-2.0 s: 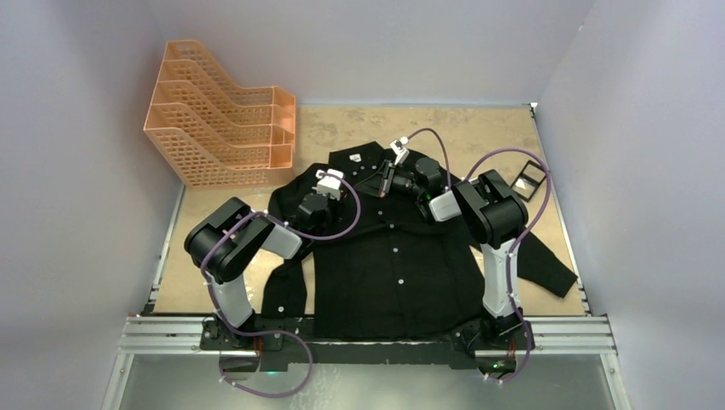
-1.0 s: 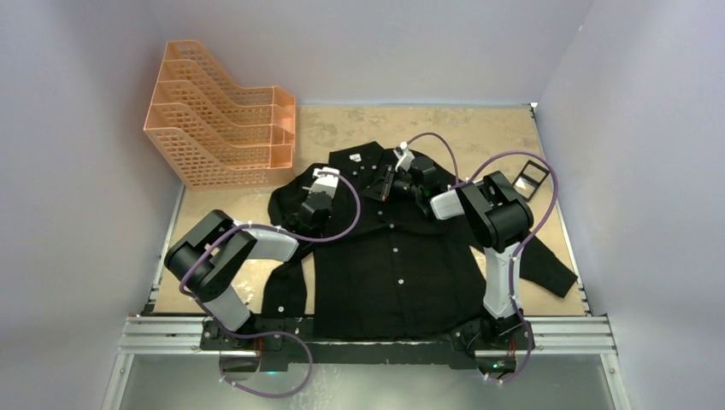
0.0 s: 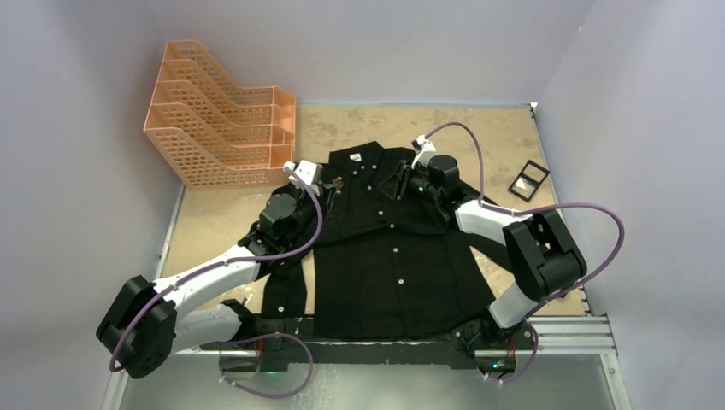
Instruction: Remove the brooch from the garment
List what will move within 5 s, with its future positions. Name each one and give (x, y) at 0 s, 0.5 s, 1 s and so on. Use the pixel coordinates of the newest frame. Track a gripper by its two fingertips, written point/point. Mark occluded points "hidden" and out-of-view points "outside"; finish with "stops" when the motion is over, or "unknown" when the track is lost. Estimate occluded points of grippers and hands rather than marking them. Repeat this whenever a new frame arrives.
small gold brooch: (338, 185) (351, 198) (359, 199) (357, 201) (354, 204) (351, 209) (349, 214) stops
left gripper: (334, 183)/(336, 188) (347, 197)/(349, 200) (353, 197)/(355, 202) (351, 200)/(352, 203) (348, 203)/(349, 207) (346, 208)/(347, 211) (344, 213)/(346, 216) stops
right gripper: (377, 185)/(381, 191) (369, 200)/(375, 209) (364, 199)/(366, 212) (361, 203)/(361, 214) (358, 207)/(357, 217) (355, 210)/(353, 219) (355, 208)/(356, 216) (360, 200)/(363, 206) (363, 206)/(366, 215) stops

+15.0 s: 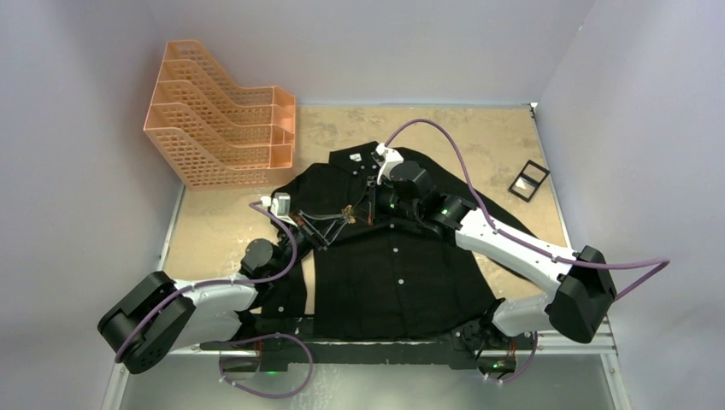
small gold brooch: (349, 214) (348, 215) (348, 216) hidden hidden (359, 194) (359, 190) (358, 195) (357, 196) (354, 197) (351, 193)
left gripper: (344, 214)/(347, 217) (344, 215)/(346, 219) (343, 215)/(346, 218) (344, 207)/(347, 211) (345, 200)/(349, 204) (356, 195)/(359, 197) (357, 192)/(360, 194) (356, 195)/(360, 197) (356, 196)/(359, 198) (352, 199)/(363, 200) (348, 202)/(365, 202)
right gripper: (352, 206)/(356, 217) (353, 207)/(356, 217) (355, 205)/(358, 215) (360, 194)/(364, 204) (365, 183)/(369, 193) (363, 177)/(367, 186) (360, 178)/(365, 187) (356, 185)/(361, 193) (356, 188)/(360, 193) stops

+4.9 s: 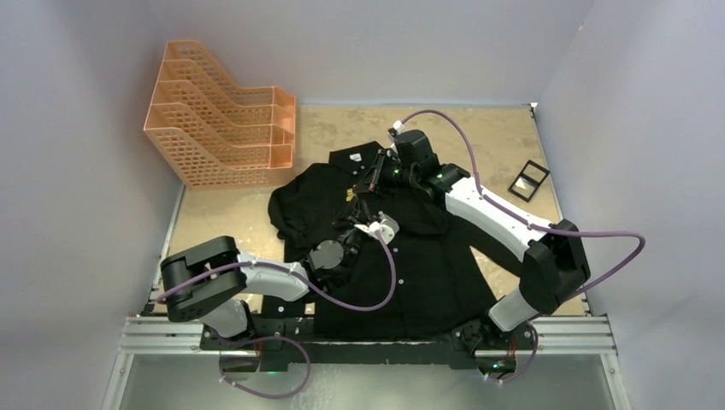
small gold brooch: (350, 195) (362, 181) (399, 176) (450, 175) (500, 178) (518, 183) stops
left gripper: (348, 204)/(365, 202) (345, 194)/(366, 201) (328, 189)/(349, 191) (294, 164)/(316, 176) (281, 173)/(298, 182) (278, 178)/(293, 185) stops
right gripper: (352, 189)/(356, 193) (366, 176)/(368, 180) (404, 173)/(406, 178) (454, 173)/(455, 178) (503, 178)/(504, 183) (519, 182)/(520, 186) stops

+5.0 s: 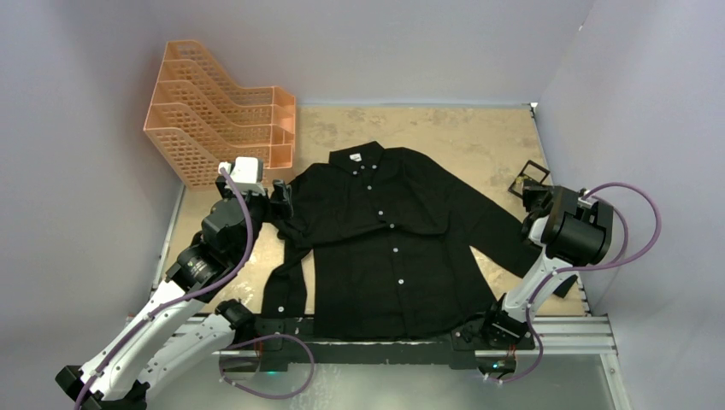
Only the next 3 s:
left gripper: (276, 180)/(291, 186) (276, 180)/(291, 186) (276, 180)/(291, 186) (273, 181)/(289, 186) (267, 182)/(284, 186) (248, 188)/(269, 188) (225, 197)/(250, 190)
right gripper: (523, 182)/(522, 188) (525, 183)/(522, 191) (528, 183)/(524, 193) (532, 180)/(531, 193) (527, 171)/(535, 187) (525, 155)/(528, 179) (534, 146)/(521, 178)

